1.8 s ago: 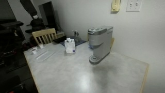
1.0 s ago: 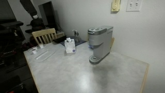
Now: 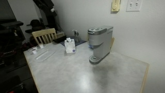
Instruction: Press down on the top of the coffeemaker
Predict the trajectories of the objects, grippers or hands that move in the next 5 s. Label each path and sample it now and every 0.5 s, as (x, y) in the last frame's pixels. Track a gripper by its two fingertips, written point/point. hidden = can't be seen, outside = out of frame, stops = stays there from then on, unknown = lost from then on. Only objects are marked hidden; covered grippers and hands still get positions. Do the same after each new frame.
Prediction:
gripper: (55, 15)/(49, 15) (60, 16)/(52, 16) (63, 23)/(56, 22) (72, 23)/(64, 22) (76, 21)/(68, 21) (78, 20)/(69, 20) stops

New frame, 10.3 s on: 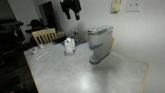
gripper: (78, 20)/(70, 19) (78, 20)/(70, 19) (78, 20)/(70, 19) (78, 20)/(70, 19) (78, 20)/(70, 20) (83, 26)/(73, 25) (83, 25)/(73, 25) (88, 19)/(78, 20) (89, 18)/(80, 20) (93, 19)/(83, 20) (96, 24)/(89, 24)

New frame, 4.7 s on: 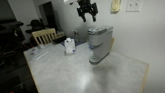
gripper: (95, 21)/(85, 22) (96, 23)/(91, 23) (95, 24)/(95, 24) (96, 28)/(96, 28) (95, 29)/(95, 29) (94, 30)/(94, 30) (94, 30)/(94, 30) (95, 27)/(95, 27) (97, 15)/(97, 15) (100, 10)/(95, 11) (100, 11)/(91, 11)

